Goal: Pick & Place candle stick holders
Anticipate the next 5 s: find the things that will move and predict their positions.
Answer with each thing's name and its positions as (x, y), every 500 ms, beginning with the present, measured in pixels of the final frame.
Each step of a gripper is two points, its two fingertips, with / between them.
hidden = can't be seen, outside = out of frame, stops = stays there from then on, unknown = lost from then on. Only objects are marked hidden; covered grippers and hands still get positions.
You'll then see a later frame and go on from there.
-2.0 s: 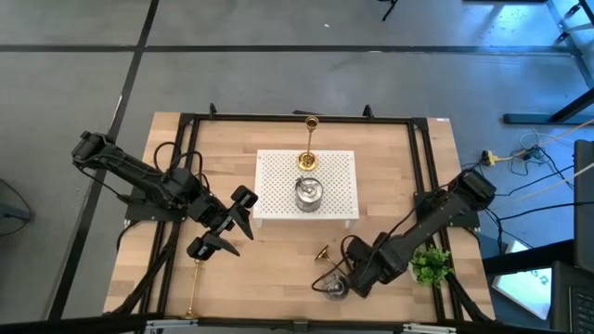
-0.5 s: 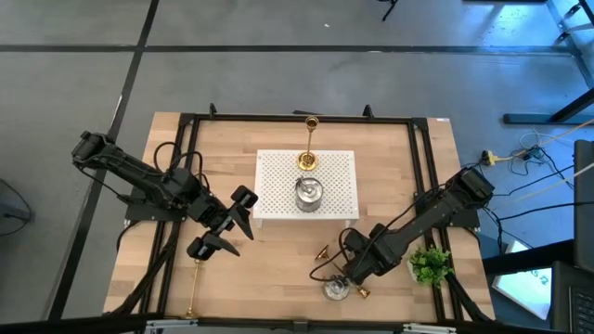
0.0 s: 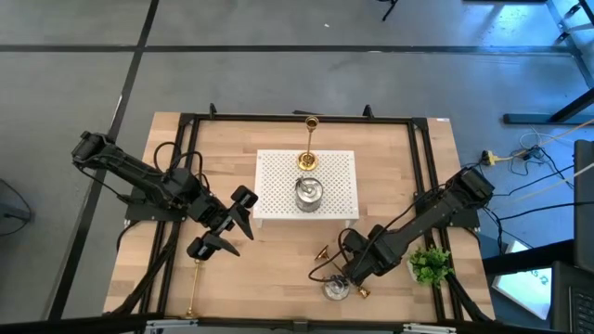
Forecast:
robot's right gripper: (353, 266)/(367, 246) (353, 271)/(367, 251) (355, 273)/(368, 255) (353, 273)/(367, 254) (355, 273)/(367, 256) (359, 272)/(372, 253) (362, 265)/(373, 243) (352, 246)/(362, 224) (348, 221)/(359, 200) (345, 211)/(357, 191) (345, 210)/(356, 190)

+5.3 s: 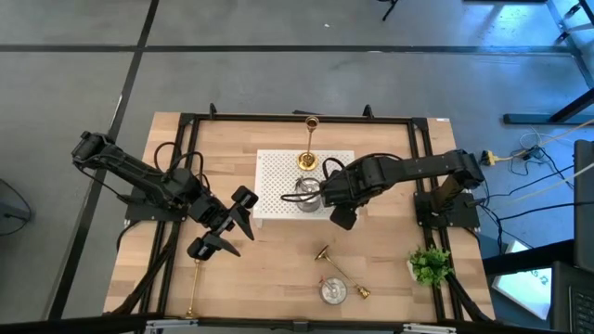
robot's right gripper: (344, 210)/(356, 190) (342, 210)/(354, 190) (341, 210)/(352, 190) (342, 215)/(353, 193) (342, 215)/(352, 193) (340, 216)/(349, 192) (340, 216)/(349, 192) (340, 212)/(349, 189) (343, 214)/(352, 191) (336, 210)/(345, 185) (333, 205)/(343, 181)

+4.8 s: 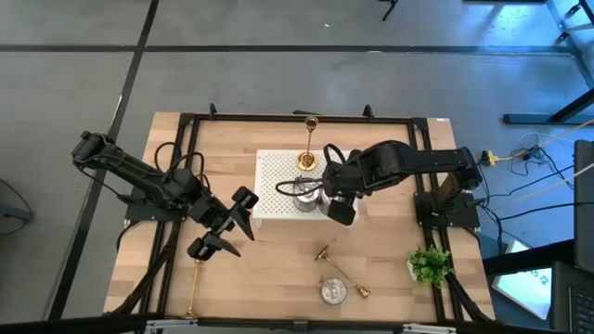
robot's left gripper: (252, 241)/(240, 256) (252, 241)/(240, 256) (252, 241)/(240, 256) (252, 241)/(240, 256) (252, 241)/(240, 256) (252, 241)/(240, 256) (252, 241)/(240, 256) (252, 241)/(240, 256) (252, 241)/(240, 256) (242, 247)/(228, 260) (240, 251)/(225, 264)
robot's right gripper: (333, 205)/(343, 180) (335, 214)/(343, 189) (335, 209)/(343, 187) (339, 197)/(340, 196) (340, 196)/(340, 196) (340, 197)/(340, 197) (337, 191)/(337, 191) (332, 225)/(332, 225) (335, 254)/(335, 254) (346, 277)/(346, 277) (346, 276)/(346, 276)

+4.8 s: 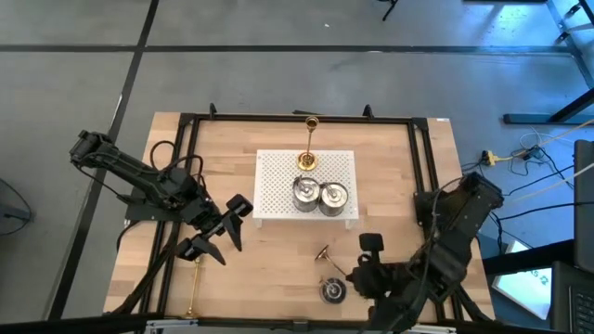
gold candlestick holder: (193, 289) (193, 289) (193, 289) (193, 289) (193, 289) (192, 289) (190, 290) (190, 290) (204, 277) (233, 245) (242, 207)
robot's left gripper: (239, 252)/(225, 264) (250, 242)/(236, 256) (266, 244)/(259, 257) (230, 257)/(233, 264) (194, 260)/(201, 265) (190, 282)/(196, 288) (192, 283)/(198, 290) (193, 286)/(194, 287) (211, 278)/(212, 279) (241, 238)/(241, 238) (249, 207)/(249, 208)
robot's right gripper: (347, 277)/(347, 277) (343, 273)/(343, 273) (344, 253)/(344, 253) (350, 260)/(350, 260) (351, 257)/(351, 257) (352, 255)/(352, 254) (350, 264)/(350, 263) (347, 272)/(347, 271) (347, 273)/(347, 273) (348, 265)/(348, 265) (353, 263)/(353, 263)

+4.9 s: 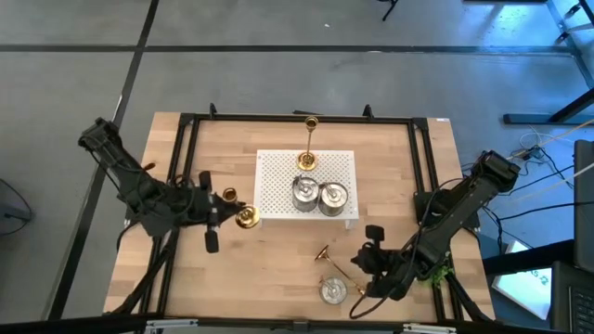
gold candlestick holder: (240, 209) (250, 200) (252, 215) (260, 225) (269, 233) (279, 236) (293, 242) stops
robot's left gripper: (246, 206)/(246, 207) (256, 198)/(256, 199) (257, 218)/(257, 219) (266, 216)/(266, 217) (274, 238)/(274, 239) (283, 237)/(282, 238) (299, 245)/(299, 246) stops
robot's right gripper: (352, 261)/(352, 261) (351, 271)/(351, 271) (339, 260)/(339, 260) (334, 256)/(334, 256) (329, 250)/(329, 250) (329, 251)/(329, 251) (330, 250)/(329, 250) (320, 255)/(320, 255) (313, 240)/(313, 240) (310, 239)/(310, 239) (303, 246)/(301, 238)

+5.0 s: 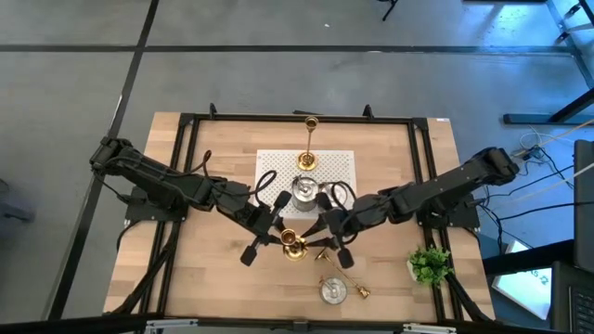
gold candlestick holder: (292, 244) (296, 240) (301, 235) (302, 234) (302, 233) (302, 233) (302, 233) (308, 226) (321, 211) (329, 205) (326, 207)
robot's left gripper: (298, 246)/(298, 247) (301, 241)/(300, 242) (307, 236)/(307, 237) (308, 235)/(307, 237) (308, 235)/(307, 237) (309, 230)/(308, 235) (308, 225)/(304, 238) (301, 227)/(298, 243) (299, 234)/(295, 250) stops
robot's right gripper: (303, 246)/(301, 238) (301, 248)/(298, 235) (301, 246)/(297, 234) (298, 237)/(297, 229) (298, 234)/(298, 232) (298, 232)/(297, 230) (297, 231)/(297, 230) (302, 230)/(302, 229) (318, 211)/(319, 209) (325, 204)/(326, 202) (320, 205)/(320, 204)

